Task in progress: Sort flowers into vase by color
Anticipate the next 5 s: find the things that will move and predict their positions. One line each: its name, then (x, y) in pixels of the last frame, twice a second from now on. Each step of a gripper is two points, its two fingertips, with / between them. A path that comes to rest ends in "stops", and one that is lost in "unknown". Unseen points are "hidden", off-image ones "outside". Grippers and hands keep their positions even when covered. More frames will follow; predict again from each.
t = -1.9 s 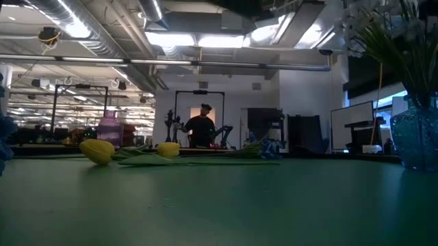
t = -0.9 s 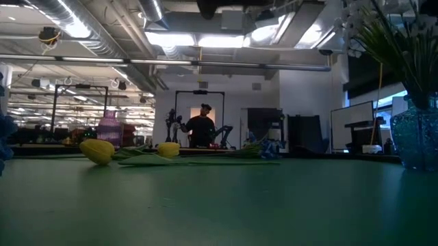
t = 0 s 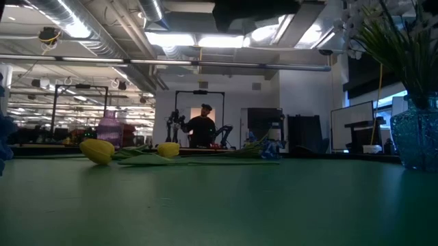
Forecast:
red flower: (385, 24) (375, 33) (373, 40) (380, 48) (384, 55) (386, 62) (387, 65) (387, 65) hidden hidden hidden
robot's left gripper: (298, 7)/outside (297, 11)/outside (296, 16)/(304, 1) (298, 12)/outside (297, 15)/outside outside outside outside outside outside outside
robot's right gripper: outside outside outside (337, 18)/(337, 19) (365, 15)/(365, 16) outside outside outside outside outside outside

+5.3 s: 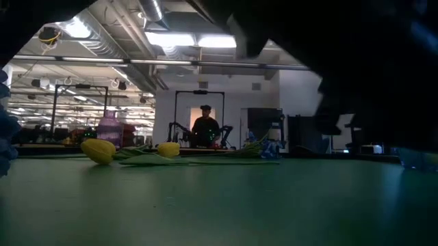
red flower: hidden hidden (417, 170) (418, 147) (413, 70) hidden hidden hidden hidden hidden hidden
robot's left gripper: outside (435, 191)/outside (399, 166)/outside (400, 182)/(437, 187) (394, 25)/(395, 24) outside outside outside outside outside outside

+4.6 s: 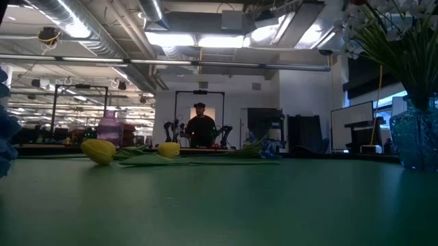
robot's left gripper: outside outside outside outside outside outside outside outside outside (353, 3)/outside (266, 89)/(273, 86)

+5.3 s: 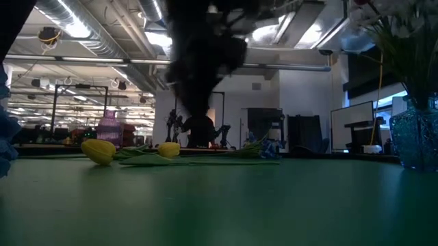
yellow tulip: (171, 154) (171, 154) (178, 138) (181, 99) (139, 62) (105, 26) (91, 36) (119, 52) (134, 47) (155, 41) (179, 36)
robot's left gripper: (200, 126)/(205, 127) (135, 167)/(137, 172) (151, 136)/(151, 137) (160, 88)/(160, 88) (116, 48)/(116, 48) (99, 19)/(99, 19) (84, 32)/(84, 32) (120, 40)/(120, 40) (134, 36)/(134, 36) (169, 31)/(168, 31) (172, 30)/(172, 30)
robot's right gripper: outside outside outside outside outside outside outside outside (206, 13)/(210, 21) (192, 31)/(194, 47) (199, 30)/(200, 37)

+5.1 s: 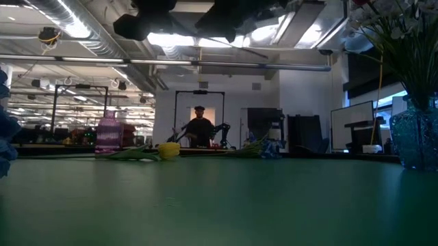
yellow tulip: (183, 36) (187, 31) (189, 29) (185, 16) hidden hidden hidden hidden (116, 47) (121, 55) (117, 52)
robot's left gripper: (173, 31)/(173, 31) (175, 35)/(175, 35) (181, 39)/(181, 39) (173, 40)/(173, 42) (145, 8)/(147, 3) outside outside outside (114, 36)/(114, 36) (120, 31)/(120, 31) (118, 22)/(118, 22)
robot's right gripper: (197, 24)/(198, 32) (190, 20)/(194, 28) (187, 41)/(191, 42) (192, 35)/(193, 35) (197, 9)/(197, 9) outside outside outside outside stops

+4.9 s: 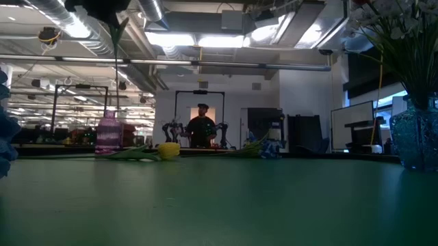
yellow tulip: (118, 51) (112, 53) (116, 50) (113, 54) (116, 90) (116, 92) (117, 94) stops
yellow tulip: (116, 152) (116, 152) (116, 152) (116, 152) (116, 152) (116, 152) (116, 152) (116, 152) (116, 152) (119, 152) (131, 152)
robot's left gripper: (118, 26)/(118, 26) (113, 27)/(113, 27) (116, 24)/(116, 24) (115, 28)/(115, 28) (114, 55)/(118, 54) (61, 78)/(66, 77) (77, 71)/(74, 67) (98, 113)/(96, 111) (118, 126)/(118, 126) (130, 159)/(133, 161) (147, 154)/(147, 154)
robot's right gripper: outside outside outside outside outside (248, 10)/(250, 12) (249, 6)/(255, 2) (242, 22)/(242, 23) (241, 23)/(243, 22) (254, 10)/(254, 10) (257, 12)/(256, 13)

